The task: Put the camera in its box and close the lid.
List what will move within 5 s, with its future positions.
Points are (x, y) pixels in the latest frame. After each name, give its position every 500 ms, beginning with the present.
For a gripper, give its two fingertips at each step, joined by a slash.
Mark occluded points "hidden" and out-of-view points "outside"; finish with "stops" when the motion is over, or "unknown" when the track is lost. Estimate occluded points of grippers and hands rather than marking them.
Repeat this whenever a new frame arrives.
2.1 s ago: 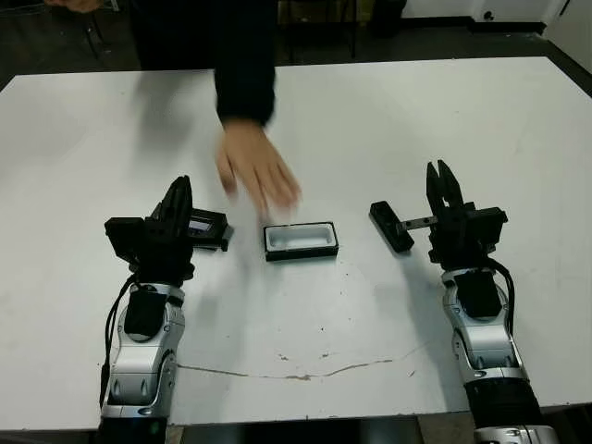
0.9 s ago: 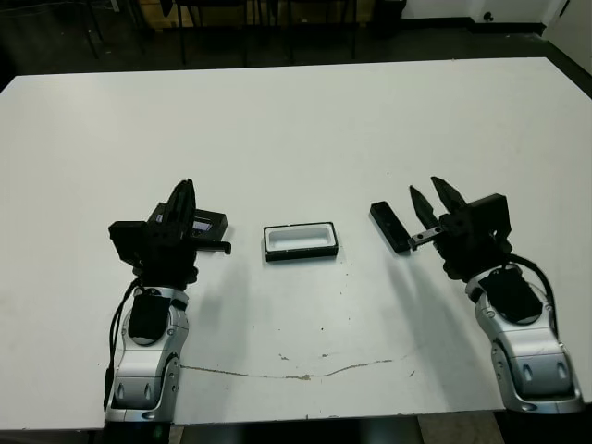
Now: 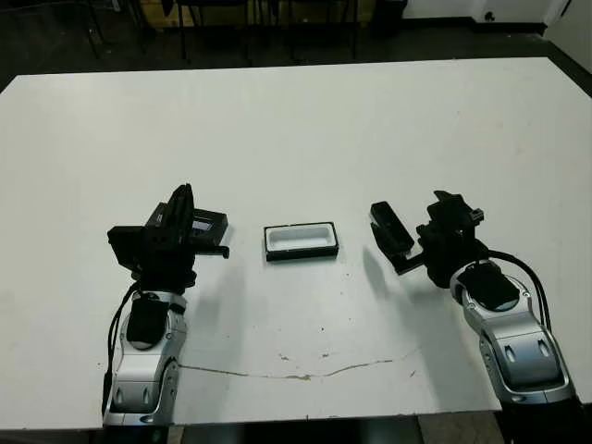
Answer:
black camera: (391, 227) (391, 227) (391, 227) (392, 227) (388, 190) (385, 154) (327, 179) (309, 213) (307, 223) (306, 234) (304, 222)
left gripper: (182, 185)/(189, 184) (182, 185)/(189, 184) (182, 184)/(189, 183) (182, 185)/(190, 185) (182, 185)/(189, 184) (181, 184)/(188, 183) (171, 181)/(178, 180) (170, 182)/(177, 180) (173, 183)/(180, 182) (176, 185)/(183, 183) (179, 185)/(185, 184)
right gripper: (371, 223)/(434, 191) (365, 233)/(422, 204) (370, 233)/(418, 212) (384, 228)/(407, 221) (382, 197)/(403, 185) (379, 166)/(399, 150) (327, 189)/(334, 164) (314, 223)/(314, 197) (313, 233)/(313, 209) (311, 244)/(313, 221) (309, 233)/(309, 209)

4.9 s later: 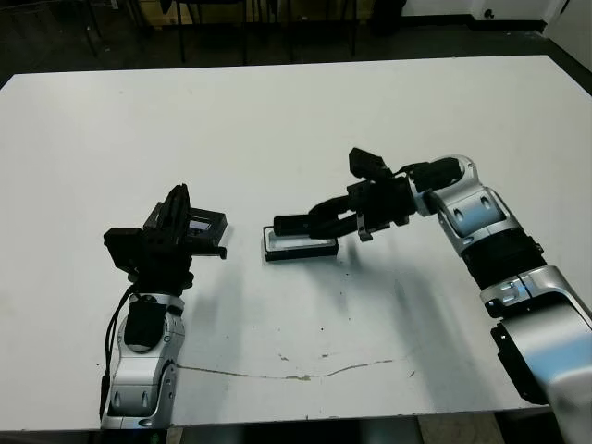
black camera: (304, 225) (303, 211) (306, 226) (308, 230) (302, 234) stops
left gripper: (179, 185)/(185, 184) (179, 185)/(186, 184) (180, 185)/(187, 184) (182, 186)/(188, 185) (182, 188)/(189, 187) (182, 190)/(189, 189) (182, 191)/(189, 191) (174, 184)/(181, 183) (142, 116)/(147, 121) (150, 152)/(155, 157) (175, 195)/(179, 200)
right gripper: (310, 236)/(310, 212) (308, 222)/(308, 197) (313, 237)/(311, 210) (311, 242)/(311, 216) (306, 246)/(305, 220) (301, 246)/(297, 217) (311, 222)/(313, 177) (333, 175)/(368, 121) (350, 175)/(376, 139) (355, 175)/(364, 159) (355, 177)/(360, 169)

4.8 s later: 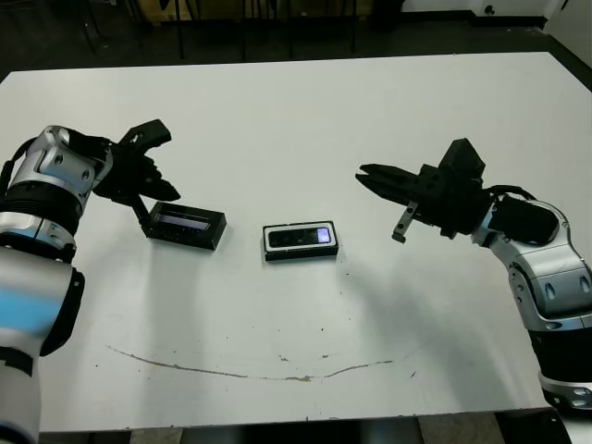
black box lid: (185, 226) (182, 229) (180, 233) (179, 241) (179, 249) (184, 262) stops
left gripper: (176, 192)/(180, 197) (173, 200)/(178, 204) (168, 209)/(173, 213) (154, 225)/(158, 231) (140, 241)/(143, 248) (158, 253)/(161, 259) (148, 247)/(152, 253) (142, 210)/(148, 216) (146, 165)/(164, 179) (157, 183)/(191, 214) (167, 207)/(204, 246)
right gripper: (355, 175)/(360, 166) (355, 181)/(359, 172) (355, 185)/(359, 177) (356, 187)/(360, 179) (357, 189)/(361, 180) (357, 190)/(361, 181) (356, 190)/(360, 182) (359, 191)/(363, 183) (365, 192)/(370, 184) (369, 192)/(373, 183) (370, 193)/(374, 184)

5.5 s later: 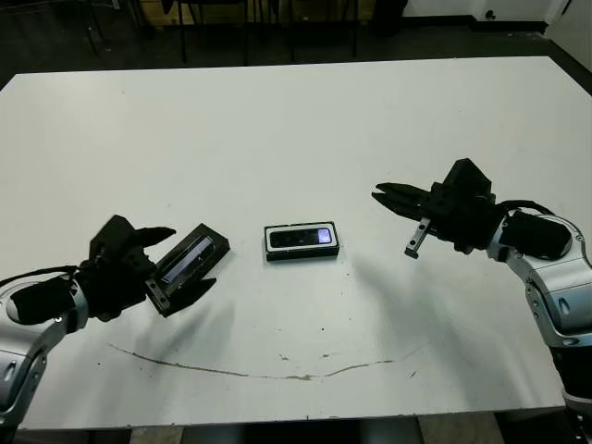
black box lid: (185, 265) (185, 265) (185, 265) (185, 265) (185, 265) (185, 265) (179, 259) (173, 253) (166, 247) (191, 231) (215, 216)
left gripper: (177, 231)/(216, 278) (182, 225)/(224, 277) (187, 220)/(232, 276) (192, 214)/(240, 275) (171, 219)/(221, 270) (166, 228)/(216, 272) (163, 229)/(206, 265) (160, 229)/(195, 259) (156, 229)/(184, 253) (179, 213)/(205, 240) (202, 197)/(226, 228)
right gripper: (372, 193)/(376, 185) (373, 193)/(377, 185) (374, 193)/(378, 184) (376, 192)/(379, 184) (376, 195)/(380, 187) (380, 194)/(384, 187) (382, 195)/(386, 187) (383, 195)/(388, 188) (385, 196)/(389, 189) (382, 197)/(386, 190) (378, 198)/(383, 191)

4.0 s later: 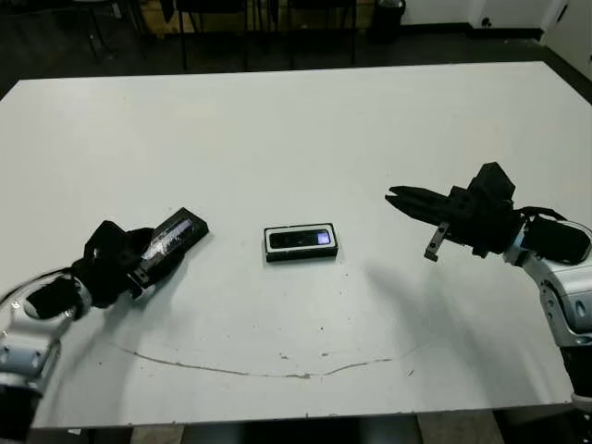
black box lid: (166, 247) (191, 231) (215, 216) (237, 206) (245, 217) (252, 226) (260, 232) (269, 233) (278, 235) (288, 237) (296, 237)
left gripper: (156, 229)/(184, 253) (179, 213)/(205, 240) (202, 197)/(226, 228) (222, 187)/(244, 221) (234, 199)/(253, 233) (242, 210)/(260, 243) (250, 217)/(267, 250) (259, 218)/(274, 253) (270, 221)/(283, 255) (280, 224)/(291, 258) (287, 225)/(298, 260)
right gripper: (385, 196)/(389, 189) (382, 197)/(386, 190) (378, 198)/(383, 191) (375, 200)/(380, 193) (375, 204)/(379, 198) (375, 205)/(380, 198) stops

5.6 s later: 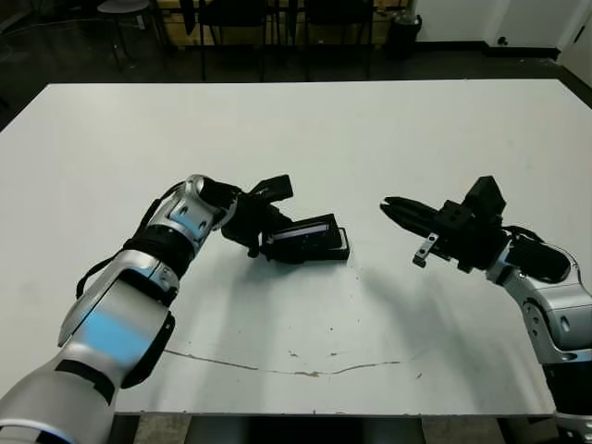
left gripper: (292, 225)/(303, 261) (296, 226)/(306, 263) (369, 227)/(378, 277) (404, 256)/(410, 287) (402, 265)/(406, 271) (394, 279)/(397, 285) (374, 252)/(376, 257) (243, 178)/(249, 180) (243, 175)/(250, 176) (277, 190)/(284, 190) (297, 218)/(304, 218)
right gripper: (380, 205)/(385, 199) (379, 204)/(384, 198) (380, 205)/(386, 199) (383, 204)/(388, 198) (384, 203)/(389, 197) (404, 178)/(411, 170) (422, 165)/(429, 159) (411, 192)/(418, 188) (408, 198)/(415, 194) stops

